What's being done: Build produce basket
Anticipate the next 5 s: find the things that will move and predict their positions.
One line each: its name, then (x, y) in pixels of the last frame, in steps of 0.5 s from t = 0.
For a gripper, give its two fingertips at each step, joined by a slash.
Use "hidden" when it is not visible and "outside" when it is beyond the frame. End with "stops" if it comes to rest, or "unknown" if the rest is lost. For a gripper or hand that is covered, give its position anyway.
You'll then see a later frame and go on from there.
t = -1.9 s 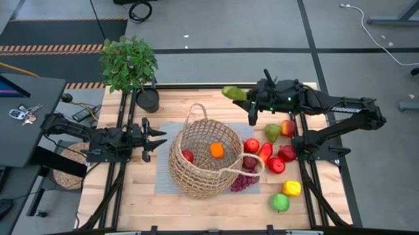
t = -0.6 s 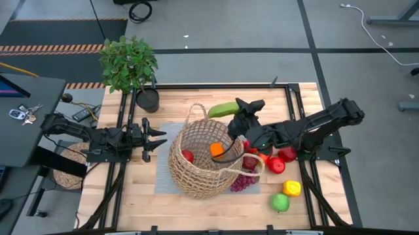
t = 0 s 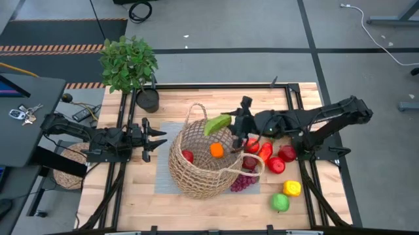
green cucumber: (218, 124) (215, 130) (213, 136) (206, 143) (198, 151) (203, 158) (214, 163) stops
right gripper: (227, 126)/(221, 114) (222, 133)/(218, 121) (218, 140)/(215, 129) (211, 147)/(208, 137) (202, 154)/(199, 144) (206, 158)/(202, 145) (219, 153)/(216, 137) (251, 133)/(252, 118) (270, 142)/(271, 127) (271, 139)/(273, 124) (272, 137)/(276, 123)

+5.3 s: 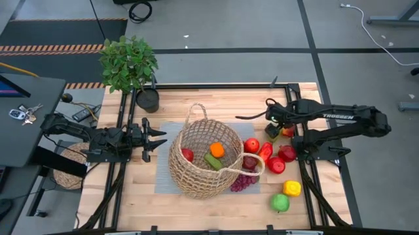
right gripper: (274, 136)/(279, 123) (269, 135)/(279, 124) (268, 133)/(279, 124) (266, 131)/(278, 123) (265, 133)/(277, 125) (267, 143)/(274, 132) (272, 158)/(268, 142) (285, 188)/(275, 175) (288, 204)/(275, 193) (289, 208)/(275, 198) (291, 210)/(276, 201)

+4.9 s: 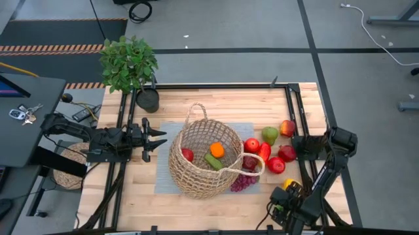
green apple: (281, 204) (288, 208) hidden (302, 210) (299, 209) stops
right gripper: (290, 210)/(276, 201) (293, 208)/(278, 199) (299, 202)/(284, 192) (301, 195)/(286, 185) (300, 194)/(285, 184) (299, 193)/(284, 183) (297, 192)/(282, 181) stops

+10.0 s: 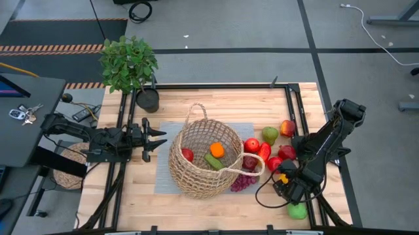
yellow bell pepper: (287, 181) (276, 184) (265, 188) (251, 181) (235, 159) (217, 152) (199, 154) (193, 156) (198, 146) (204, 138) (211, 141)
right gripper: (291, 189)/(283, 174) (279, 191)/(276, 176) (267, 194)/(268, 178) (253, 187)/(257, 171) (237, 166)/(243, 149) (219, 160)/(225, 142) (199, 164)/(204, 144) (196, 164)/(197, 146) (198, 155)/(202, 137) (204, 146)/(207, 129) (211, 149)/(214, 133)

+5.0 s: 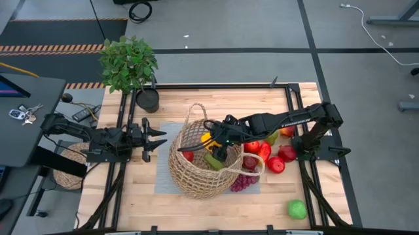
yellow bell pepper: (211, 141) (213, 145) (213, 147) (213, 148) (212, 155) (206, 166) (200, 178) (196, 185) stops
right gripper: (211, 149)/(214, 133) (213, 153)/(216, 137) (213, 155)/(216, 139) (214, 156)/(215, 140) (220, 161)/(219, 144) (241, 163)/(239, 145) (262, 164)/(259, 147) (276, 166)/(271, 149) (283, 174)/(275, 158) (295, 199)/(282, 187) (303, 215)/(287, 206)

